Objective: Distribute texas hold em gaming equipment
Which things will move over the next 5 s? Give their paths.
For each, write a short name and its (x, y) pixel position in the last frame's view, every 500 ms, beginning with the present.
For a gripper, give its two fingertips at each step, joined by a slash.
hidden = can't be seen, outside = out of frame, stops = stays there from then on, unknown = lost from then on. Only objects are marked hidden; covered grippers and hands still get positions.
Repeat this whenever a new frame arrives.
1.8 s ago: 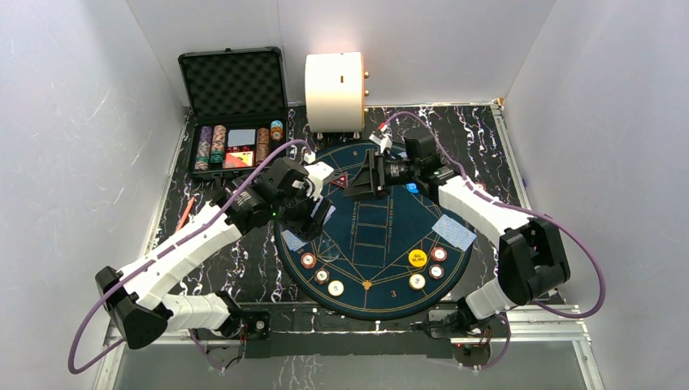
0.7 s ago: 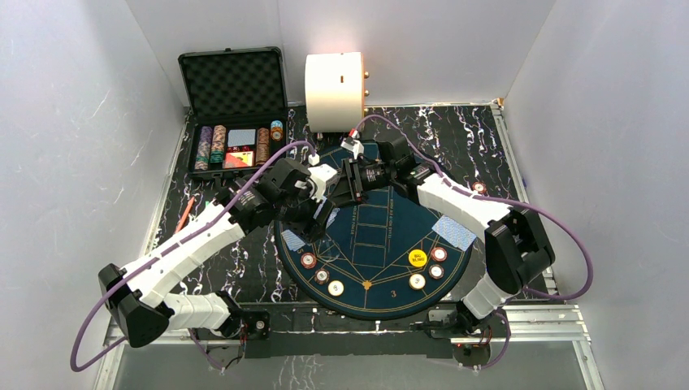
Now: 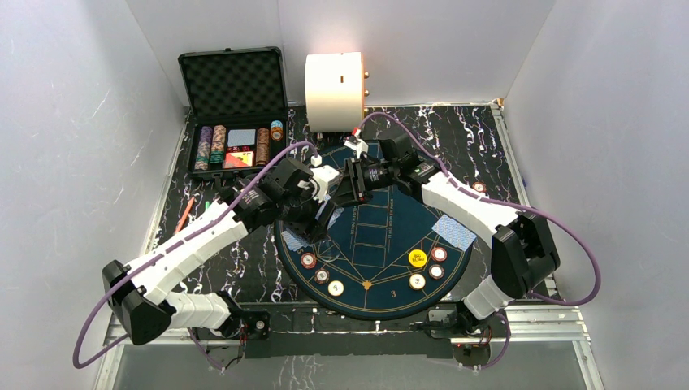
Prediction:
blue-backed card deck: (324, 218) (325, 218) (325, 218) (325, 218) (323, 218) (316, 220) (300, 220) (284, 220) (278, 222) (274, 225) (283, 225)
face playing card: (326, 215) (327, 215) (328, 215) (329, 215) (336, 210) (348, 208) (365, 232) (381, 256) (380, 258) (374, 256) (372, 254)
number playing card: hidden hidden hidden hidden hidden (316, 219) (300, 219) (284, 219) (278, 221) (274, 224) (284, 224)
left gripper: (318, 237)/(332, 208) (319, 237)/(333, 208) (320, 237)/(334, 208) (320, 238)/(334, 208) (319, 239)/(333, 209) (315, 239)/(328, 209) (302, 238)/(315, 206) (289, 237)/(301, 203) (284, 237)/(296, 203) (281, 237)/(293, 203) (289, 237)/(301, 205)
right gripper: (331, 199)/(337, 207) (333, 200)/(338, 206) (335, 202)/(339, 206) (337, 204)/(340, 206) (344, 201)/(346, 203) (357, 202)/(358, 203) (367, 226)/(367, 228) (377, 250)/(376, 253) (374, 253)/(373, 256) (367, 252)/(366, 255) (362, 240)/(363, 244)

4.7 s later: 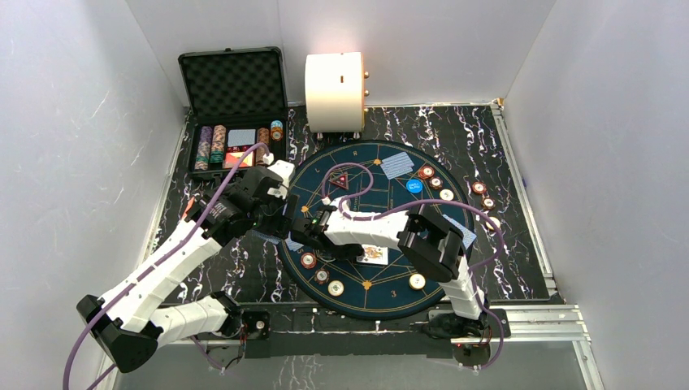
blue-backed card deck: (272, 226) (294, 224) (315, 221) (326, 220) stops
number playing card: (272, 225) (294, 223) (316, 220) (327, 219) stops
left gripper: (280, 237)/(292, 204) (297, 237)/(310, 206) (314, 237)/(329, 208) (323, 237)/(339, 209) stops
right gripper: (364, 251)/(363, 254) (360, 230)/(363, 235) (355, 209)/(363, 215) (347, 201)/(357, 208) (336, 205)/(346, 213) stops

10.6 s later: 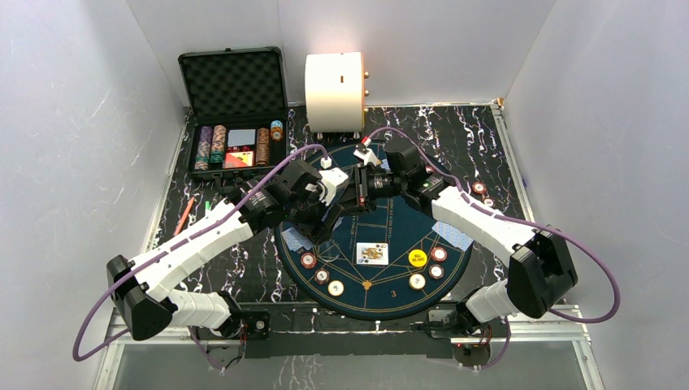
blue-backed card deck: (326, 222) (328, 220) (323, 221) (314, 223) (306, 225) (302, 226) (301, 226) (301, 226) (302, 226) (307, 225) (316, 223)
number playing card: (328, 218) (339, 209) (362, 205) (386, 219) (388, 231) (380, 234) stops
number playing card: hidden hidden (323, 220) (315, 222) (307, 224) (303, 225) (303, 225) (303, 225) (303, 225) (308, 224) (317, 222)
left gripper: (322, 239)/(338, 210) (325, 239)/(341, 209) (319, 241)/(336, 211) (311, 243)/(327, 212) (304, 245)/(320, 213) (300, 246)/(316, 214) (298, 247)/(314, 214) (298, 247)/(314, 214) (298, 247)/(315, 214) (304, 246)/(320, 214) (311, 244)/(327, 212)
right gripper: (336, 209)/(339, 213) (352, 203)/(354, 205) (373, 199)/(375, 200) (390, 212)/(392, 214) (385, 225)/(383, 229) (373, 230)/(371, 234) (368, 230)/(363, 235) (368, 229)/(360, 236) (369, 227)/(356, 236) (364, 221)/(346, 224) (361, 204)/(366, 210)

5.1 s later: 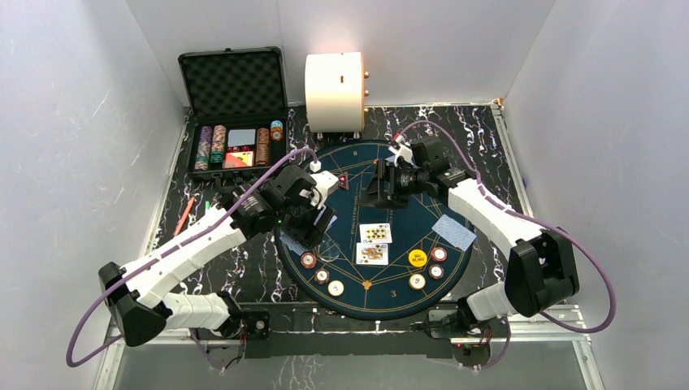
number playing card: (320, 222) (327, 221) (328, 219) (338, 210) (369, 205) (395, 214) (395, 217) (383, 216) (379, 215) stops
right gripper: (361, 199)/(372, 207) (342, 206)/(349, 212) (338, 211)/(341, 215) (346, 208)/(348, 210) (378, 203)/(380, 205) (397, 208)/(400, 209) (392, 211)/(392, 213) (379, 212)/(376, 216) (371, 210)/(371, 216) (365, 207)/(370, 214) (359, 204)/(369, 213)

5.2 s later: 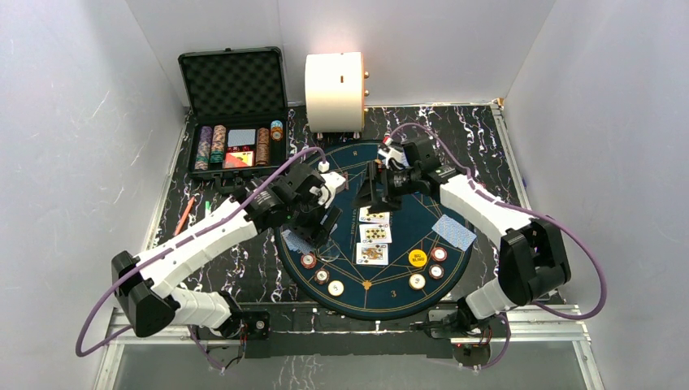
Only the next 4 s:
right gripper: (356, 203)/(368, 212) (339, 209)/(350, 218) (333, 215)/(344, 223) (334, 213)/(343, 221) (335, 209)/(345, 216) stops

